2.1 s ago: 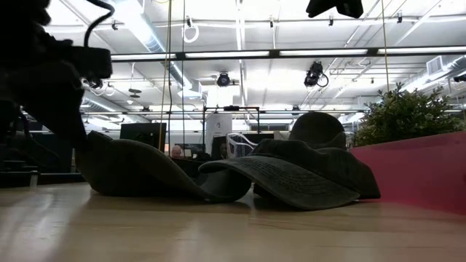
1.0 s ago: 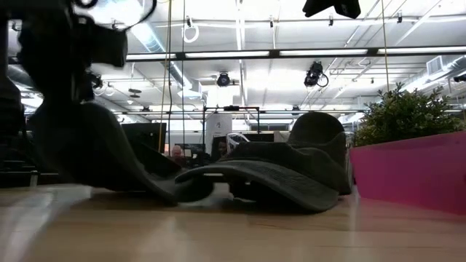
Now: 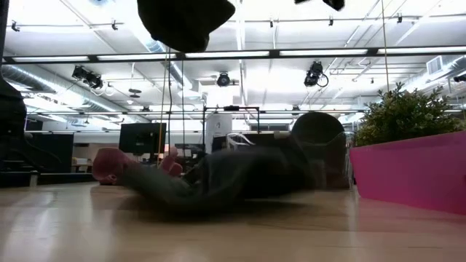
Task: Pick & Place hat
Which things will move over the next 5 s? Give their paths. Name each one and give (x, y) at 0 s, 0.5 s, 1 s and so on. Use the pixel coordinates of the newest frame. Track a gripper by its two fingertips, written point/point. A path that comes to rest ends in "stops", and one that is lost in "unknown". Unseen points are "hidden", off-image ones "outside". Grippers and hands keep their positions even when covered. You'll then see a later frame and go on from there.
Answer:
dark grey baseball cap: (185, 13) (197, 5) (205, 4) (210, 2) (210, 1) hidden hidden hidden (287, 42) (290, 95) (294, 122)
robot's right gripper: outside/(296, 2) outside outside outside outside outside outside outside (304, 10)/(304, 10) (297, 59)/(297, 60) (298, 93)/(298, 93)

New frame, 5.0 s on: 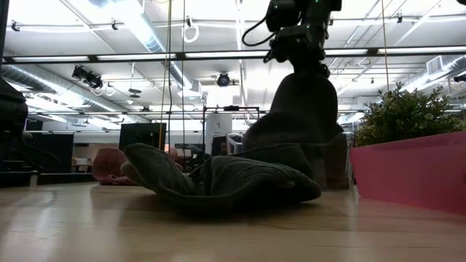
dark grey baseball cap: (294, 122) (295, 140) (294, 150) stops
robot's left gripper: outside outside outside outside outside outside (168, 13)/outside (143, 65)/(175, 49) (117, 96)/(160, 93) (90, 139)/(142, 135) (100, 197)/(155, 179)
robot's right gripper: (298, 93)/(298, 93) (293, 116)/(293, 116) (289, 130)/(290, 130) (286, 128)/(289, 130) (290, 100)/(298, 108) (319, 39)/(322, 46) (319, 21)/(323, 32) (322, 17)/(325, 34) (333, 4)/(332, 23) (342, 6)/(340, 25) outside/(332, 18)

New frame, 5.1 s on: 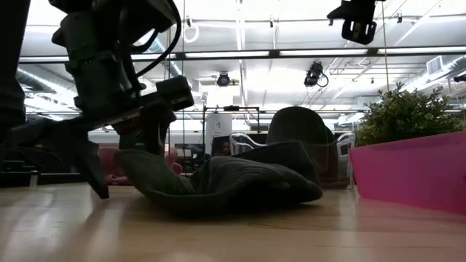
faded dark grey baseball cap: (223, 181) (218, 180) (218, 169) (240, 111) (247, 58) (235, 52) (223, 46) (224, 45) (224, 38) (225, 31) (243, 25)
robot's left gripper: (107, 196)/(160, 177) (150, 187)/(178, 175) (178, 139)/(179, 138) (193, 77)/(193, 77) (203, 21)/(204, 20) outside outside/(218, 0) (222, 0)/(223, 1) outside/(226, 2) outside outside
robot's right gripper: outside/(330, 16) outside/(320, 6) outside/(321, 6) outside outside outside outside outside/(251, 14) (253, 7)/(253, 8) (257, 13)/(257, 13) outside

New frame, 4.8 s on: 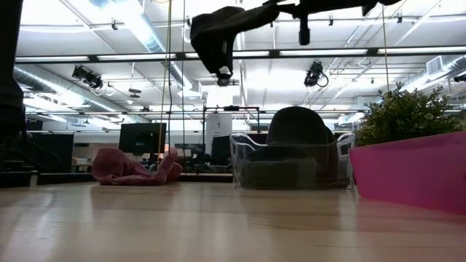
faded dark grey baseball cap: (227, 31) (266, 16) (280, 46) (287, 84) (288, 112) (290, 125) (294, 141) (293, 135) stops
robot's left gripper: outside outside outside outside outside outside outside outside outside (185, 29)/(196, 22) (142, 73)/(155, 70)
robot's right gripper: (263, 4)/(263, 4) outside (322, 1)/(322, 1) (307, 47)/(307, 47) (306, 78)/(306, 78) (306, 92)/(306, 93) (307, 116)/(307, 116) (297, 121)/(299, 123) (303, 97)/(309, 107) (324, 27)/(327, 36) (309, 4)/(310, 8)

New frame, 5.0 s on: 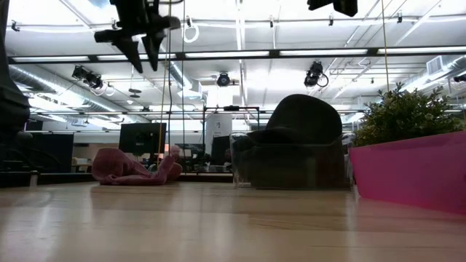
pink baseball cap: (135, 168) (135, 168) (135, 168) (135, 168) (135, 168) (138, 162) (141, 155) (148, 135) (171, 62) (191, 17) (221, 9)
robot's left gripper: (142, 73)/(155, 70) (131, 88)/(151, 87) (127, 109)/(144, 112) (129, 117)/(146, 119) (106, 148)/(124, 151) (110, 171)/(129, 172) (119, 168)/(121, 168) (132, 124)/(133, 124) (151, 65)/(151, 64) (177, 16)/(177, 16) (204, 7)/(204, 7)
robot's right gripper: (309, 4)/(310, 8) (299, 23)/(302, 39) (296, 8)/(298, 30) (296, 1)/(298, 24) outside/(293, 22) outside/(288, 16) outside/(287, 18) outside/(287, 18) outside/(287, 20) outside/(286, 21) outside

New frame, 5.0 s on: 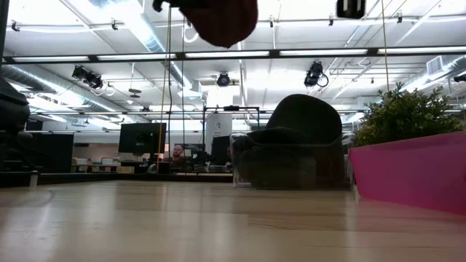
pink baseball cap: (221, 9) (253, 3) (279, 4) (271, 10) (269, 6) (269, 6) (282, 4) (293, 2) (306, 6) (336, 35) (342, 49)
robot's left gripper: (204, 7)/(204, 7) outside outside (246, 5)/(247, 5) (244, 4)/(245, 3) outside (250, 1)/outside (253, 0)/outside (252, 3)/outside (245, 1)/outside (256, 35)/outside
robot's right gripper: outside outside outside outside outside outside outside outside outside (352, 12)/(352, 12) (345, 31)/(345, 31)

